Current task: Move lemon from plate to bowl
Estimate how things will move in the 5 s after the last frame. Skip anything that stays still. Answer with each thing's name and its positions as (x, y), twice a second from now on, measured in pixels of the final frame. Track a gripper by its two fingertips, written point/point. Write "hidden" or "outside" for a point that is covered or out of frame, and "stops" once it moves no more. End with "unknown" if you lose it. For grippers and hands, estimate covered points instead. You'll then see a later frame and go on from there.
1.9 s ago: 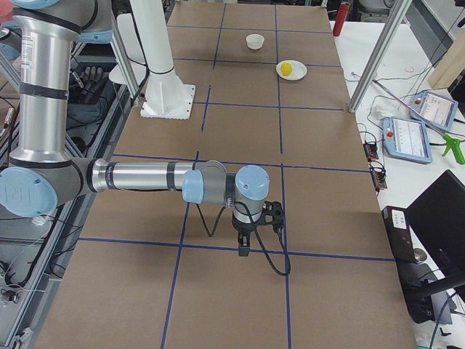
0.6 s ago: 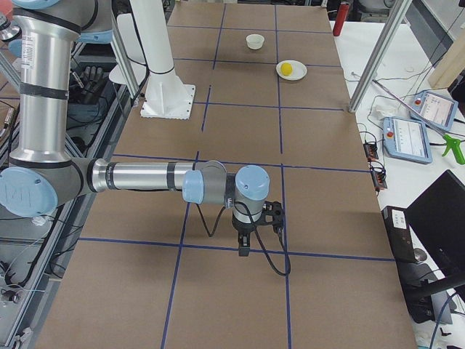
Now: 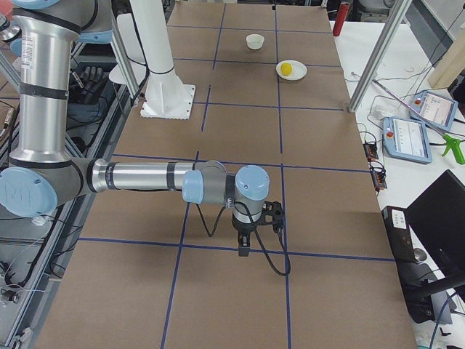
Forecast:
yellow lemon: (286, 69) (286, 69) (286, 69) (286, 69) (287, 69) (289, 65) (292, 57) (294, 49) (280, 39) (267, 32) (258, 29)
right gripper: (273, 9)/(275, 5) (276, 26)/(282, 22) (279, 43)/(289, 39) (282, 60)/(296, 56) (282, 66)/(294, 63) (283, 65)/(294, 61) (287, 58)/(296, 54) (291, 51)/(297, 47) (279, 41)/(281, 37) (267, 34)/(267, 30) (257, 31)/(258, 27)

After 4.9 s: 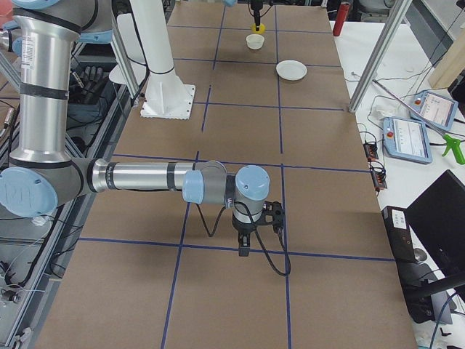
yellow lemon: (258, 28) (257, 31) (256, 34) (255, 37) stops

